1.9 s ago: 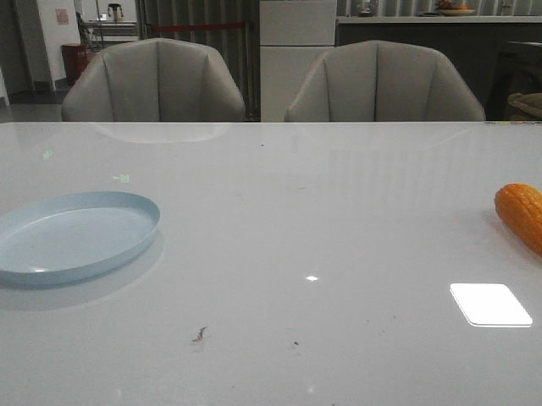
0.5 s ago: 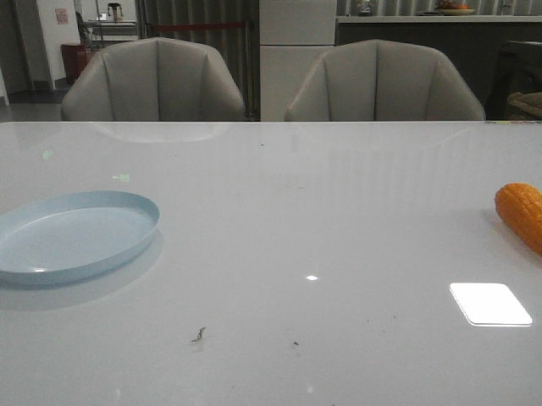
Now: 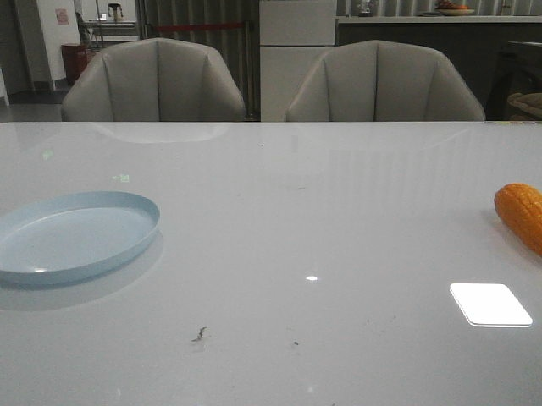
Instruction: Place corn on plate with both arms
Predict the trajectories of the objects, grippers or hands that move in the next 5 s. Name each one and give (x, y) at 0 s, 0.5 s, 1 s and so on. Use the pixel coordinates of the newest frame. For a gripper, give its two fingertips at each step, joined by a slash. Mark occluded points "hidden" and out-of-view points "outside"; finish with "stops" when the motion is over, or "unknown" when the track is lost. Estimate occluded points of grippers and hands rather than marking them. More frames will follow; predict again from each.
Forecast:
light blue plate: (69, 238) (69, 238) (69, 238) (69, 238) (69, 238) (69, 238) (71, 236) (90, 208) (164, 101) (286, 124) (302, 241)
robot's left gripper: outside outside outside outside outside outside/(15, 212) outside/(17, 235) (8, 221)/(18, 219) (102, 116)/(110, 110) (211, 130)/(220, 126) (225, 231)/(235, 228)

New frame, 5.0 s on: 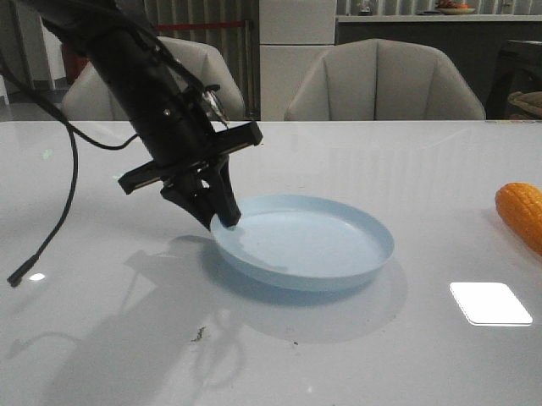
light blue plate: (302, 243) (290, 248) stops
orange corn cob: (537, 222) (537, 222) (537, 222) (537, 222) (537, 222) (537, 222) (537, 222) (537, 222) (540, 222) (538, 220) (413, 203)
robot's left gripper: (225, 232)/(235, 229) (211, 236)/(229, 232) (207, 134)/(237, 129) (124, 31)/(154, 32) outside outside outside/(1, 28) outside outside outside outside
robot's right gripper: outside outside outside outside outside outside outside (516, 140)/outside (512, 201)/outside (501, 214)/outside (386, 151)/(422, 146)

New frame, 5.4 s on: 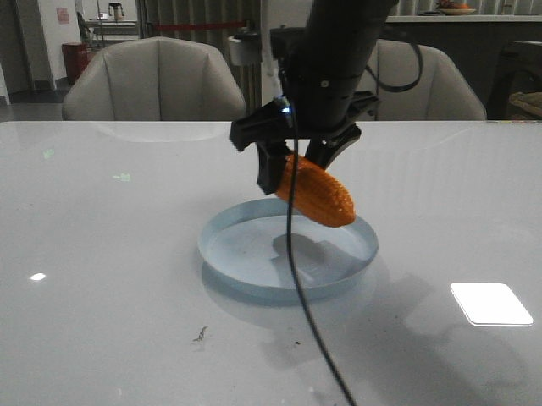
orange corn cob: (314, 190) (292, 242) (288, 243) stops
robot's right gripper: (269, 189)/(306, 177) (244, 247)/(284, 230) (248, 115)/(294, 106) outside outside outside stops

